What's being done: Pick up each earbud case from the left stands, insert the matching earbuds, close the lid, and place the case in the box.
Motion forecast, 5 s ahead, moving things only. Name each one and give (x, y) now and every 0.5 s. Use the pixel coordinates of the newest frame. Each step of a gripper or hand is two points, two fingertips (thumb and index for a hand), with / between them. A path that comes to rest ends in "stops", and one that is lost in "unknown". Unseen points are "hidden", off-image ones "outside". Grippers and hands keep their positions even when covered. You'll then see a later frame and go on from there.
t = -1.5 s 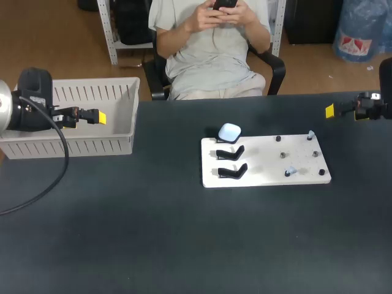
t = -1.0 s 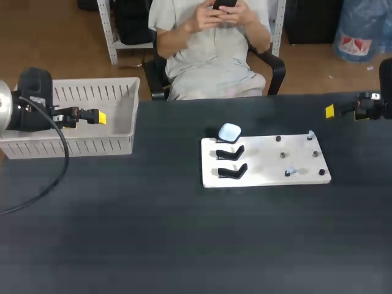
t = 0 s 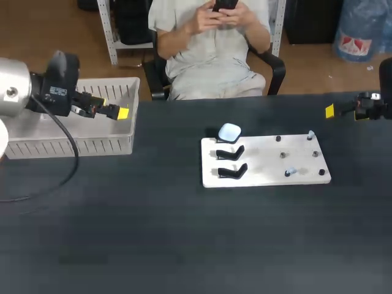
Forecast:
hand on the left: (216, 2)/(225, 15) (216, 2)/(225, 15) (216, 2)/(225, 15) (217, 1)/(226, 13) (217, 1)/(227, 13) (217, 1)/(227, 12) (216, 2)/(220, 12) (212, 4)/(212, 12) (214, 1)/(214, 7) stops
robot's left gripper: (103, 103)/(125, 113) (136, 95)/(148, 113) (164, 96)/(170, 116) (188, 103)/(189, 124) (199, 110)/(199, 124) (207, 117)/(206, 128) (214, 123)/(214, 133) (220, 128)/(219, 137) (224, 129)/(224, 138) (227, 131)/(227, 139) (228, 131)/(228, 138)

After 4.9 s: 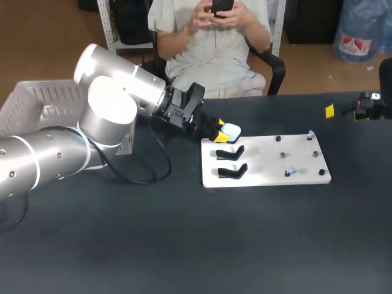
light blue earbud case: (230, 132) (224, 126) (219, 119) (215, 115) (213, 119) (215, 121) (219, 125) stops
hand on the left: (213, 1)/(213, 7) (213, 0)/(215, 5) (214, 0)/(216, 4) (214, 0)/(218, 2) (215, 0)/(219, 2) (215, 0)/(219, 2) (210, 0)/(215, 1) (213, 0)/(218, 1) (209, 0)/(213, 1) (210, 0)/(219, 5) (215, 1)/(225, 9)
hand on the right: (234, 2)/(217, 13) (236, 1)/(218, 11) (237, 1)/(220, 9) (238, 0)/(221, 7) (238, 0)/(221, 7) (238, 0)/(221, 7) (239, 0)/(222, 7) (241, 0)/(224, 5) (242, 0)/(226, 3) (240, 0)/(224, 3) (239, 1)/(222, 6)
robot's left gripper: (228, 131)/(228, 138) (230, 129)/(230, 135) (221, 109)/(221, 115) (216, 116)/(215, 122) (214, 119)/(214, 126) (214, 119)/(215, 126) (219, 124)/(219, 131) stops
robot's right gripper: (329, 114)/(356, 117) (329, 114)/(356, 117) (329, 114)/(356, 117) (329, 114)/(356, 117) (329, 114)/(356, 117) (329, 114)/(356, 116) (314, 126)/(340, 122) (286, 144)/(313, 139) (250, 138)/(279, 133) (229, 134)/(258, 129) (223, 133)/(252, 127)

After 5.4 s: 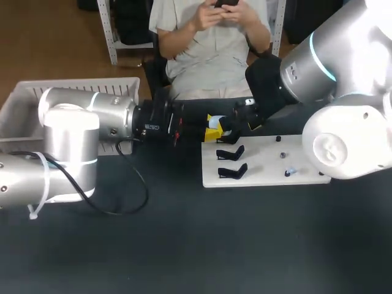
hand on the left: (217, 1)/(225, 10) (217, 1)/(225, 11) (216, 1)/(225, 11) (216, 1)/(225, 11) (215, 2)/(224, 12) (215, 2)/(224, 13) (212, 5)/(223, 16) (211, 7)/(222, 17) (213, 5)/(223, 16) (214, 3)/(223, 14) (215, 3)/(224, 14)
hand on the right: (238, 1)/(222, 7) (238, 1)/(222, 7) (238, 1)/(222, 7) (238, 1)/(221, 7) (236, 1)/(220, 9) (236, 2)/(219, 9) (233, 3)/(217, 12) (233, 4)/(216, 13) (235, 3)/(218, 11) stops
robot's right gripper: (222, 132)/(251, 127) (224, 131)/(253, 127) (232, 112)/(261, 108) (278, 119)/(310, 115) (299, 132)/(330, 124) (310, 139)/(339, 129) (314, 140)/(343, 129) (315, 143)/(343, 131) (312, 142)/(339, 131) (310, 139)/(332, 131) (309, 137)/(325, 131)

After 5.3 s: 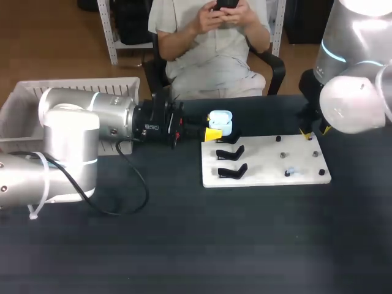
light blue earbud: (311, 134) (311, 134) (311, 134) (313, 133) (310, 127) (292, 123) (258, 122) (249, 121) (246, 118) (242, 114) (238, 110)
hand on the left: (216, 2)/(225, 13) (216, 2)/(225, 12) (216, 1)/(225, 12) (216, 1)/(225, 12) (216, 1)/(225, 12) (217, 1)/(225, 11) (217, 1)/(226, 11) (213, 1)/(217, 15) (212, 2)/(214, 15) (213, 2)/(213, 14) (214, 2)/(213, 12)
robot's right gripper: (308, 137)/(322, 132) (307, 137)/(320, 132) (308, 137)/(319, 133) (310, 136)/(316, 134) (313, 131)/(318, 129) (291, 123)/(298, 121) (254, 123)/(260, 122) (247, 122)/(253, 121) (244, 113)/(251, 113) (236, 111)/(243, 112) (236, 111)/(243, 112)

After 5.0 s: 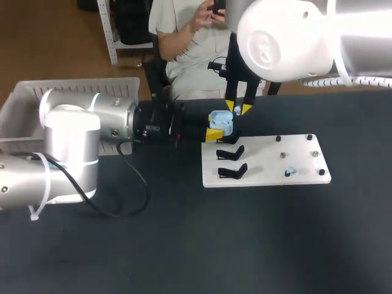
light blue earbud case: (221, 123) (226, 128) (231, 132) (234, 134) stops
light blue earbud: (238, 110) (239, 112) (240, 121) (240, 123) (238, 124) (236, 125) (235, 127) (236, 127) (237, 127) (238, 130) (238, 132)
hand on the left: (214, 2)/(213, 12) (214, 2)/(214, 13) (216, 4)/(222, 15) stops
robot's left gripper: (223, 125)/(222, 132) (228, 130)/(227, 137) (233, 134)/(232, 141) (236, 136)/(235, 143) stops
robot's right gripper: (236, 111)/(243, 112) (238, 113)/(245, 115) (240, 122)/(247, 124) (240, 124)/(246, 127) (239, 125)/(245, 128) (236, 126)/(242, 129) (236, 128)/(241, 131) (238, 128)/(243, 131) (239, 128)/(244, 131) (239, 131)/(244, 134) (231, 121)/(250, 133)

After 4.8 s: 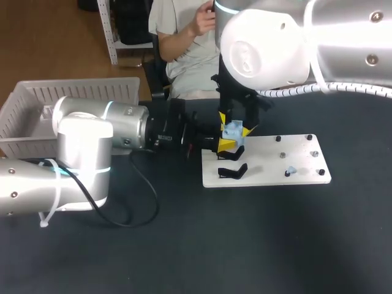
light blue earbud: (292, 171) (292, 171) (292, 171) (292, 171) (292, 171) (292, 171) (292, 171) (292, 171) (293, 171) (296, 162) (296, 146)
robot's right gripper: (230, 126)/(246, 136) (243, 114)/(272, 130) (274, 135)/(304, 142) (290, 152)/(314, 154) (294, 168)/(310, 168) (291, 171)/(305, 171) (290, 171)/(303, 171) (290, 172)/(301, 172) (291, 173)/(299, 173) (293, 167)/(299, 167) (297, 150)/(304, 150)

